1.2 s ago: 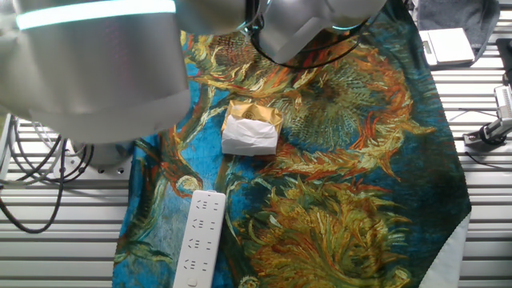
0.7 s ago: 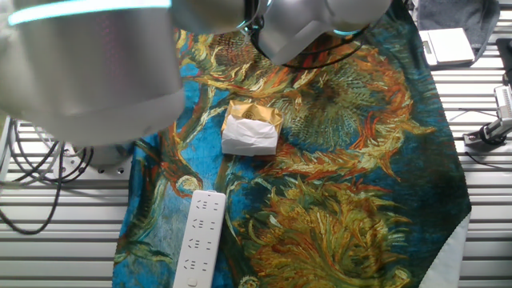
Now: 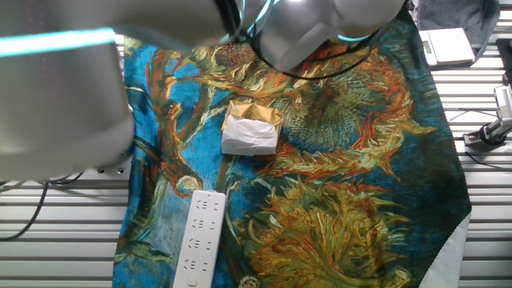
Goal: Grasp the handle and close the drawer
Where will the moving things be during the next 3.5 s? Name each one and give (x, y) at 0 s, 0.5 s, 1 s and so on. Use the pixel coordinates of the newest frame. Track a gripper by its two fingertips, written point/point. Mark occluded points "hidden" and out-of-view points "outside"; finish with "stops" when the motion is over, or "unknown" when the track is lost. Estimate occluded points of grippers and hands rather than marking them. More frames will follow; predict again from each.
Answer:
gripper: (320, 42)/(339, 39) (330, 43)/(332, 42) (328, 35)/(328, 35) (326, 32)/(326, 32) (325, 29)/(325, 29) (324, 27)/(324, 27) (323, 26)/(323, 26) (328, 27)/(328, 27)

